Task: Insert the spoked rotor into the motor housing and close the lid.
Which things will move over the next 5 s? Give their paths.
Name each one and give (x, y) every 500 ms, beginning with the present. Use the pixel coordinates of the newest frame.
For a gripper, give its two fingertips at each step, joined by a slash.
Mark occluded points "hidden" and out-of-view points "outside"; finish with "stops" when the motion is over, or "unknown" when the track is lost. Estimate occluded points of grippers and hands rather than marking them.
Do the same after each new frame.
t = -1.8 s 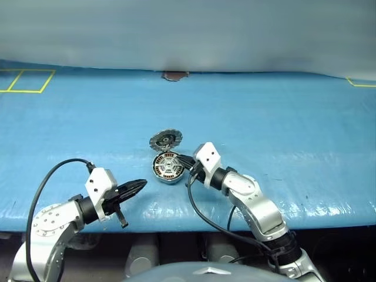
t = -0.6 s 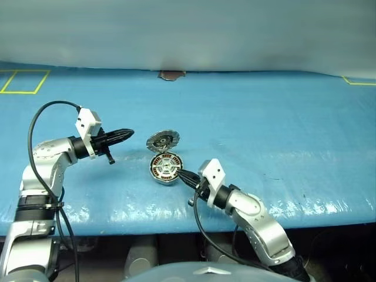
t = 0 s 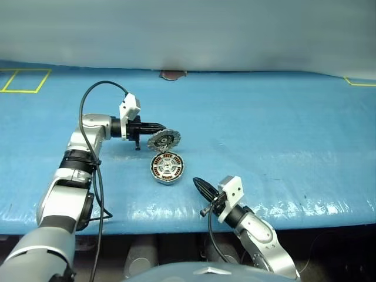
round silver motor housing with hinged lid: (166, 158) (166, 163) (168, 167) (168, 167) (169, 167) (168, 167) (168, 167) (166, 167) (164, 167) stops
left gripper: (166, 127)/(166, 129) (173, 140)/(173, 142) (174, 162)/(173, 164) (172, 164)/(171, 166) (161, 160)/(161, 162) (150, 165)/(151, 166) (149, 169)/(151, 170) (149, 170)/(151, 171) (150, 169)/(151, 171) (150, 169)/(151, 171) (146, 156)/(147, 157)
right gripper: (193, 179)/(194, 177) (193, 177)/(195, 175) (194, 175)/(196, 173) (194, 168)/(195, 166) (185, 159)/(187, 153) (166, 167)/(174, 146) (160, 172)/(166, 151) (160, 172)/(165, 152) (157, 172)/(163, 153) stops

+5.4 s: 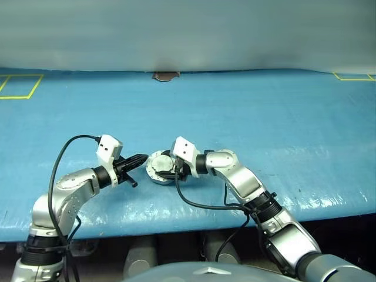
left gripper: (147, 155)/(148, 157) (154, 157)/(154, 159) (151, 154)/(152, 156) (150, 150)/(152, 152) (153, 155)/(154, 156) (156, 159)/(156, 160) stops
right gripper: (155, 172)/(161, 153) (156, 173)/(162, 154) (157, 174)/(163, 155) (157, 174)/(163, 155) (157, 174)/(163, 155) (157, 174)/(164, 155) (168, 172)/(173, 160) (179, 169)/(182, 166) (183, 163)/(185, 165) (176, 161)/(180, 168) (175, 160)/(179, 172)

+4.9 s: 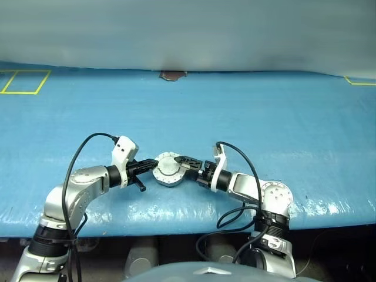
round silver motor housing with hinged lid: (169, 169) (168, 170) (165, 172) (163, 175) (165, 159) (159, 141) (155, 138) (155, 142) (149, 146) (143, 149) (135, 151)
left gripper: (157, 161)/(158, 163) (157, 160)/(158, 162) (155, 160)/(156, 162) (153, 160)/(154, 162) (140, 153)/(141, 152) (143, 157)/(139, 149) (147, 155)/(139, 141) (148, 152)/(140, 137) (147, 152)/(141, 136) (146, 153)/(142, 135) (138, 152)/(139, 137)
right gripper: (174, 158)/(179, 171) (177, 169)/(179, 176) (174, 173)/(176, 180) (172, 178)/(173, 184) (173, 163)/(174, 169) (168, 147)/(170, 153) (161, 146)/(164, 153) (157, 153)/(160, 159) (152, 157)/(154, 163) (146, 161)/(149, 167) (156, 161)/(160, 164)

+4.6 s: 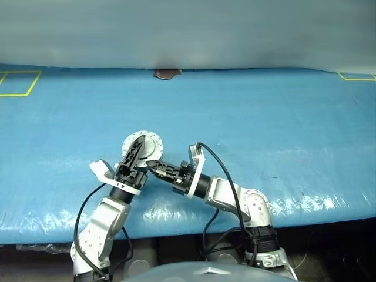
round silver motor housing with hinged lid: (143, 150) (134, 151) (126, 147) (127, 145) (131, 144) (127, 147) (123, 150) (118, 153) (112, 160) (115, 159) (118, 156)
left gripper: (145, 151)/(145, 135) (136, 153)/(137, 137) (129, 150)/(131, 136) (128, 146)/(132, 133) (130, 144)/(136, 133) (127, 147)/(135, 138) (124, 150)/(134, 143) (120, 152)/(131, 147) (106, 172)/(121, 170) (107, 184)/(126, 190) (120, 168)/(142, 179)
right gripper: (146, 162)/(149, 168) (158, 160)/(163, 163) (172, 163)/(186, 161) (175, 179)/(194, 160) (174, 183)/(192, 164) (173, 184)/(191, 165) (172, 185)/(190, 166) (171, 186)/(189, 167) (171, 187)/(188, 168) (173, 187)/(190, 168) (180, 180)/(199, 164)

